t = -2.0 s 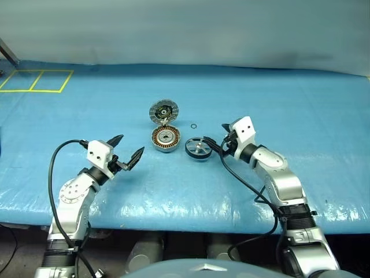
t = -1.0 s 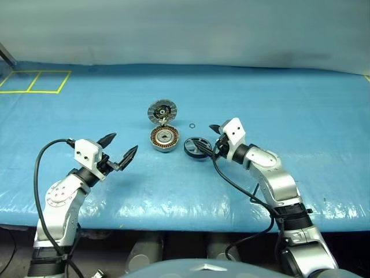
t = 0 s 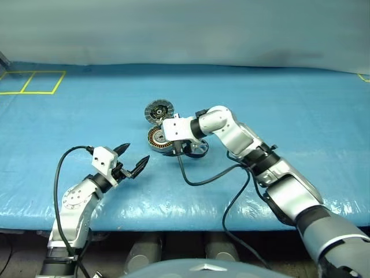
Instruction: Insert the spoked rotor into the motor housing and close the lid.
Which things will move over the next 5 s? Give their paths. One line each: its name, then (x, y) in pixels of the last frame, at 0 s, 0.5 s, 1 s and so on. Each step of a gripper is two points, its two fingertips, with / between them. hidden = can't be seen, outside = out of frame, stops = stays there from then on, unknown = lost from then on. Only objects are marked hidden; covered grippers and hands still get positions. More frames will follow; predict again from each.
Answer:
motor housing with copper coils: (161, 139) (156, 139) (153, 144) (152, 154) (151, 161) (154, 161) (154, 161) (151, 162) stops
round metal motor lid: (159, 112) (154, 112) (151, 116) (152, 126) (150, 133) (153, 133) (151, 133) (149, 134) stops
spoked metal rotor: (195, 147) (190, 147) (187, 147) (185, 147) (185, 147) hidden (187, 146) (185, 147) stops
left gripper: (130, 143)/(150, 155) (123, 147)/(144, 158) (120, 147)/(142, 159) (119, 148)/(140, 159) (113, 148)/(135, 159) (113, 147)/(135, 158) (119, 143)/(141, 155) (117, 147)/(138, 159) stops
right gripper: (162, 154)/(168, 131) (160, 158)/(162, 136) (156, 162)/(157, 141) (153, 169)/(152, 151) (149, 175)/(150, 160) (142, 158)/(147, 137) (177, 104)/(191, 93) (175, 130)/(184, 120) (174, 131)/(183, 122) (172, 131)/(180, 123) (180, 123)/(183, 121)

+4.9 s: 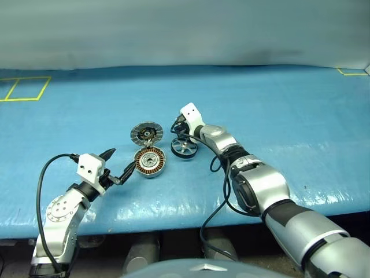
small black washer ring: hidden (200, 103) (170, 138) (153, 159) stops
left gripper: (116, 149)/(136, 160) (121, 150)/(141, 162) (126, 153)/(145, 167) (128, 158)/(145, 173) (127, 157)/(145, 173) stops
right gripper: (175, 128)/(178, 126) (199, 105)/(202, 103) (171, 140)/(174, 135) (153, 161)/(156, 155) (151, 162)/(154, 156) (148, 162)/(153, 152) (147, 159)/(152, 154) (146, 160)/(150, 156) (159, 155)/(162, 151) (174, 147)/(177, 144) (184, 145)/(187, 139)

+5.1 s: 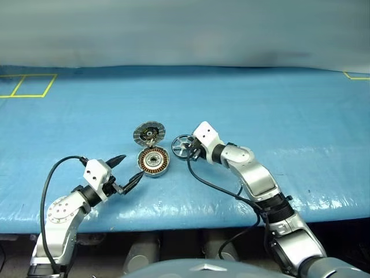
spoked metal rotor: (186, 147) (189, 149) (190, 151) (190, 149) (175, 152) (161, 154) (155, 157) stops
right gripper: (184, 145)/(188, 138) (189, 149)/(194, 142) (187, 156)/(196, 145) (190, 155)/(195, 147) (176, 157)/(180, 150) (163, 159)/(166, 154) (157, 161)/(160, 156) (155, 160)/(159, 153) (149, 159)/(153, 150) (150, 161)/(154, 151) (152, 161)/(156, 152)

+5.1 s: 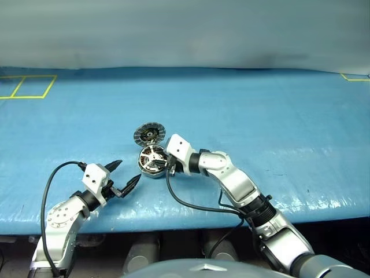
right gripper: (152, 162)/(157, 152) (156, 163)/(161, 153) (160, 165)/(166, 155) (161, 163)/(166, 155) (161, 160)/(166, 155) (160, 159)/(165, 154) (163, 163)/(167, 156) (155, 158)/(159, 147) (154, 159)/(157, 153) (156, 149)/(158, 147) (157, 121)/(158, 119)

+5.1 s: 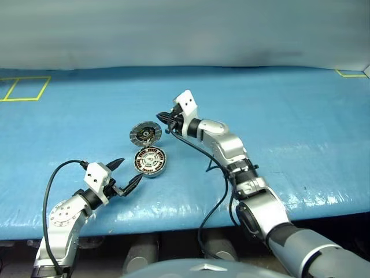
round metal motor lid: (146, 134) (147, 134) (147, 133) (151, 134) (153, 140) (154, 150) (155, 157) (156, 157) (154, 157) (150, 158) (150, 158)
left gripper: (125, 158)/(143, 173) (101, 139)/(119, 147) (105, 113)/(113, 115) (143, 106)/(145, 108) (158, 122)/(159, 124) (151, 141)/(152, 143) (142, 157)/(144, 159) (129, 159)/(131, 160) (128, 162)/(129, 164) stops
right gripper: (157, 116)/(158, 114) (171, 110)/(173, 108) (178, 130)/(180, 128) (183, 141)/(185, 139) (182, 140)/(185, 137) (176, 142)/(180, 138) (167, 148)/(174, 140) (151, 162)/(164, 144) (149, 163)/(160, 147) (145, 164)/(156, 148) (146, 164)/(156, 148)

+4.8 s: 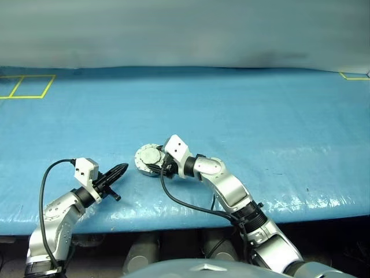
motor housing with copper coils: (151, 161) (150, 161) (149, 160) (151, 160) (152, 160) (151, 160) (151, 159) (152, 156) (152, 153) (155, 142) (153, 130)
round metal motor lid: (151, 158) (150, 158) (149, 158) (151, 158) (151, 157) (150, 157) (150, 156) (151, 153) (151, 151) (154, 139) (153, 127)
left gripper: (127, 163)/(128, 164) (127, 162)/(129, 163) (130, 151)/(132, 152) (138, 155)/(140, 156) (138, 157)/(139, 158) (138, 158)/(140, 160) (137, 156)/(138, 157) (132, 150)/(134, 152) (128, 145)/(130, 147) (137, 141)/(138, 142) (145, 133)/(146, 134)
right gripper: (146, 164)/(157, 148) (145, 164)/(155, 148) (145, 164)/(154, 147) (145, 163)/(156, 147) (148, 155)/(161, 141) (153, 150)/(164, 143) (156, 158)/(159, 156) (159, 153)/(162, 151) (162, 148)/(165, 146) (166, 136)/(169, 135) (166, 126)/(169, 124)

